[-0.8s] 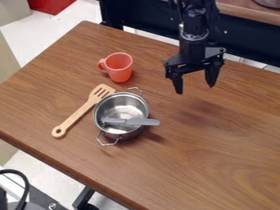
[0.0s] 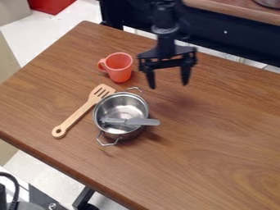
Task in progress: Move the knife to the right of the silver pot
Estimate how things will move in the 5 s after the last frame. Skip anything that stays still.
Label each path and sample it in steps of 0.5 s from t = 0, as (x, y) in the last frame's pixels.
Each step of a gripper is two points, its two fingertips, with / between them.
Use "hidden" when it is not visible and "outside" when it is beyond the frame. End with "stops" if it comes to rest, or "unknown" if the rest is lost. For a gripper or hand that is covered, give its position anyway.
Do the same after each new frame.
gray knife: (130, 121) (130, 121) (130, 121) (130, 121) (130, 121) (130, 121) (132, 121) (131, 119) (131, 100) (152, 90) (172, 93)
black robot gripper: (153, 89)/(185, 85) (143, 98)/(171, 90) (133, 108)/(157, 94) (123, 118)/(144, 99) (119, 127)/(138, 106) (121, 132)/(140, 113) (126, 130)/(137, 118) (129, 127)/(137, 117) (129, 108)/(137, 99) (148, 98)/(160, 92) (166, 102)/(181, 102)

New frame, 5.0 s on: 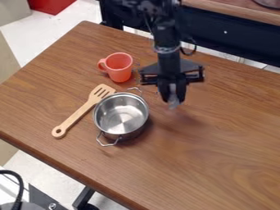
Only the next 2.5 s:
gray knife: (172, 93) (170, 114) (169, 131) (170, 140) (171, 145) (171, 146)
black robot gripper: (166, 102)/(181, 102) (165, 118)/(178, 121) (165, 131)/(177, 137) (166, 141)/(178, 146) (163, 142)/(186, 154) (161, 127)/(192, 137)

